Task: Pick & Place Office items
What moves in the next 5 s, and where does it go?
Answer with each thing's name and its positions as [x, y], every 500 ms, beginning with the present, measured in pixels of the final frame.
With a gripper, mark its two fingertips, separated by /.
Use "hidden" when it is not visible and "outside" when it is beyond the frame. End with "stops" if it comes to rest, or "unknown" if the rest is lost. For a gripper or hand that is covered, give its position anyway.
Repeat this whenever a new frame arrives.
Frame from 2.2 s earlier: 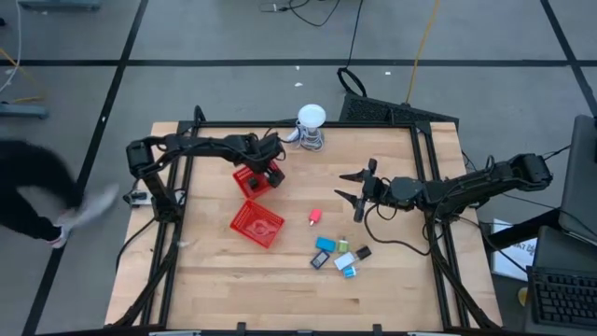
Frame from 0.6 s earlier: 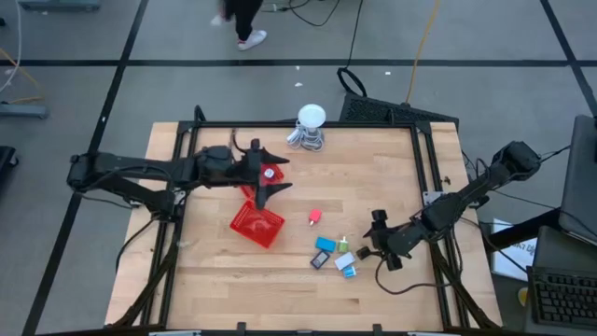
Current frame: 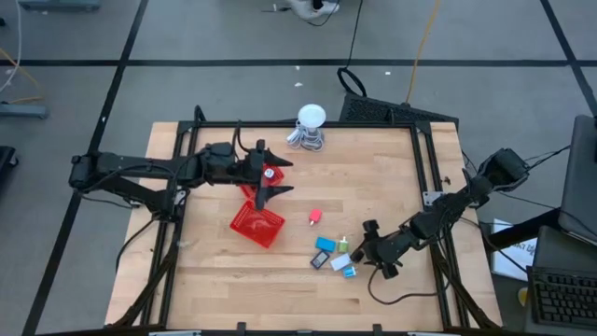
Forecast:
black charger plug: [357, 255] [355, 256] [353, 257] [352, 254] [350, 231] [340, 192] [341, 183] [341, 175] [355, 174] [354, 191] [367, 214]
robot's left gripper: [293, 164]/[294, 186] [293, 164]/[294, 187] [293, 165]/[294, 186] [293, 165]/[294, 187] [293, 166]/[294, 186] [303, 168]/[305, 186] [302, 169]/[305, 186] [288, 156]/[295, 173] [249, 146]/[259, 161] [252, 164]/[256, 175] [259, 169]/[260, 183]
robot's right gripper: [363, 264]/[358, 250] [354, 263]/[347, 251] [353, 265]/[346, 253] [352, 261]/[348, 253] [350, 233]/[349, 224] [336, 191]/[338, 182] [335, 175]/[338, 167] [339, 178]/[342, 170] [354, 177]/[357, 169] [355, 195]/[354, 186] [371, 217]/[365, 208]

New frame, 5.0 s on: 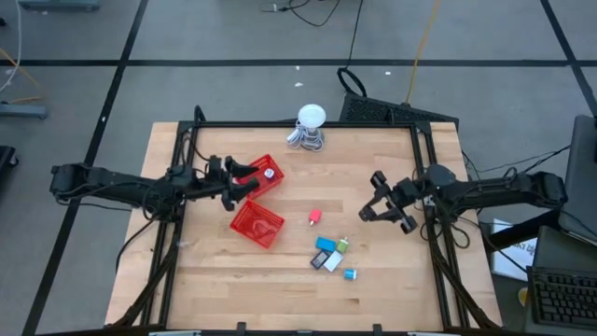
black charger plug: [367, 214] [371, 222] [371, 222] [371, 222] [352, 202] [335, 186] stops
robot's left gripper: [259, 169]/[260, 183] [260, 170]/[261, 184] [260, 170]/[261, 183] [260, 171]/[261, 183] [277, 185]/[278, 194] [315, 181]/[320, 190] [326, 180]/[332, 189] [325, 180]/[332, 187] [327, 177]/[335, 185] stops
robot's right gripper: [371, 217]/[365, 208] [375, 224]/[369, 215] [375, 224]/[369, 215] [375, 224]/[369, 215] [348, 200]/[347, 191] [332, 189]/[334, 180] stops

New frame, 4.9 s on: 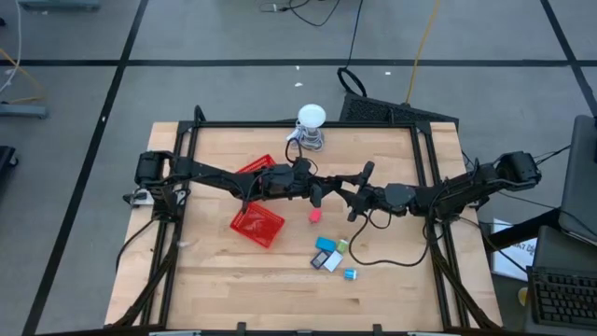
black charger plug: [333, 183] [333, 179] [289, 168] [262, 168] [258, 170] [260, 171] [265, 174] stops
robot's left gripper: [331, 180]/[336, 185] [330, 174]/[334, 180] [288, 160]/[293, 166] [255, 166]/[261, 172] [252, 165]/[258, 169] [253, 163]/[260, 167] [257, 168]/[263, 172] [254, 167]/[261, 170] [255, 169]/[262, 173] [260, 173]/[267, 177] [261, 174]/[272, 182]

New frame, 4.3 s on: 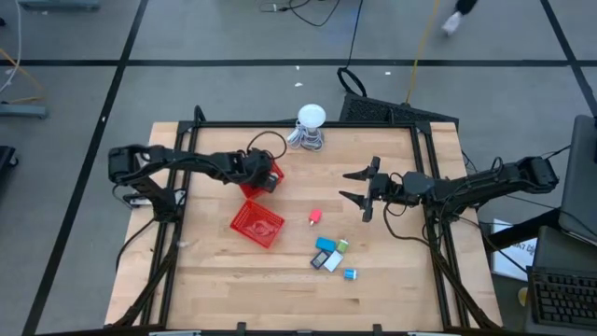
pink charger plug: [315, 216] [315, 216] [315, 216] [315, 216] [316, 216] [316, 216] [316, 213] [315, 206] [314, 199] [314, 194] [316, 192]
robot's left gripper: [259, 172]/[266, 176] [260, 174]/[270, 180] [261, 165]/[274, 173] [261, 151]/[271, 166] [262, 162]/[269, 178] [261, 160]/[269, 176] [260, 159]/[268, 174] [260, 159]/[268, 174] [260, 160]/[269, 174] [276, 174]/[282, 187] [298, 182]/[304, 192]
robot's right gripper: [339, 190]/[342, 175] [339, 190]/[342, 175] [339, 190]/[342, 175] [338, 211]/[339, 197] [321, 223]/[320, 209] [313, 222]/[309, 210] [316, 220]/[312, 207] [319, 220]/[317, 208] [314, 214]/[313, 206] [309, 193]/[310, 183] [311, 193]/[312, 184]

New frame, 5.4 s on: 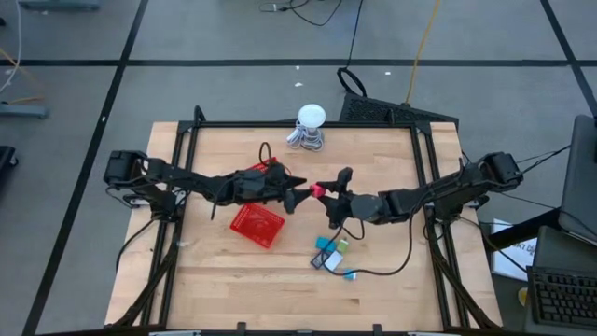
pink charger plug: [317, 190] [315, 195] [315, 192] [314, 188] [313, 187] [313, 186] [313, 185] [296, 168] [265, 170] [261, 178] hidden
robot's left gripper: [307, 182]/[314, 192] [309, 177]/[314, 187] [309, 186]/[314, 197] [308, 185]/[315, 196] [307, 180]/[316, 191] [308, 179]/[315, 187] [308, 179]/[313, 185] [297, 165]/[302, 171] [255, 170]/[261, 175] [257, 179]/[264, 184] [260, 182]/[266, 187]

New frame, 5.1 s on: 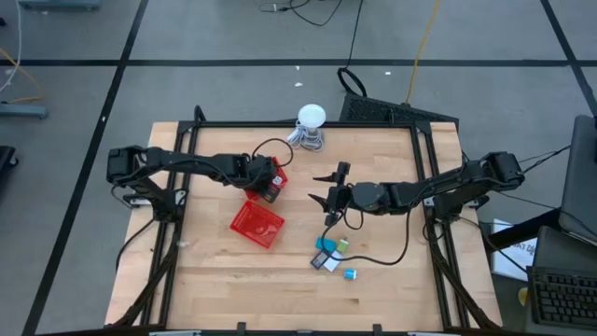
blue charger plug: [350, 273] [350, 273] [350, 273] [350, 273] [350, 273] [350, 273] [350, 273] [343, 260] [336, 246] [333, 221] [332, 220]
green charger plug: [342, 245] [342, 245] [342, 245] [342, 245] [342, 245] [342, 245] [342, 245] [342, 236] [342, 227] hidden [343, 211]
robot's left gripper: [261, 182]/[267, 187] [261, 182]/[269, 188] [261, 182]/[269, 188] [262, 171]/[268, 176] [257, 163]/[261, 171] [260, 161]/[263, 172] [260, 159]/[265, 171] [259, 154]/[264, 163] [259, 157]/[263, 165] [262, 158]/[267, 168] [266, 158]/[271, 169]
robot's right gripper: [309, 192]/[313, 178] [309, 192]/[313, 178] [309, 192]/[313, 178] [310, 193]/[313, 179] [311, 224]/[311, 210] [349, 291]/[342, 279] [361, 292]/[358, 282] [355, 291]/[353, 281] [337, 252]/[338, 240] [332, 228]/[336, 217] [340, 234]/[343, 223]

